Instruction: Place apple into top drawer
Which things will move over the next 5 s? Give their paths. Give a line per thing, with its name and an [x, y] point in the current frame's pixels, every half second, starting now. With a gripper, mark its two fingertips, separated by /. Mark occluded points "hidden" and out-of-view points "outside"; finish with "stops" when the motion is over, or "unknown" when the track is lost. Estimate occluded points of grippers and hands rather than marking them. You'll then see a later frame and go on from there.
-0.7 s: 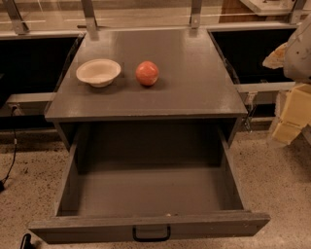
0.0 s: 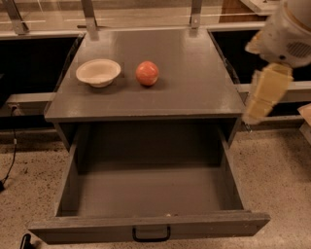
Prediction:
red apple: [147, 73] [147, 73] [147, 73] [147, 73] [147, 73] [147, 73] [147, 74] [147, 75] [147, 76] [143, 77] [142, 89]
robot gripper with yellow fingers: [249, 122]/[246, 48] [192, 81]/[196, 17] [168, 67]/[174, 8] [155, 66]/[162, 12] [136, 66]/[146, 18] [128, 73]/[140, 29] [128, 78]/[140, 41] [131, 81]/[141, 52] [134, 85]/[143, 64] [129, 83]/[136, 67] [128, 97]/[135, 79]

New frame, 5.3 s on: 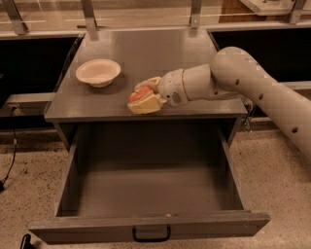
red apple: [142, 98] [141, 102] [138, 114] [137, 117] [138, 122] [139, 126] [140, 131] [141, 137] [144, 146] [143, 160] [145, 174]
robot gripper with yellow fingers: [129, 107]/[136, 88] [128, 112]/[133, 92] [127, 128]/[128, 104] [125, 130]/[127, 106] [126, 135]/[128, 110] [126, 139]/[129, 114] [127, 144]/[130, 118] [128, 151]/[131, 123] [131, 163]/[133, 131] [132, 175]/[134, 147] [134, 187]/[137, 161]

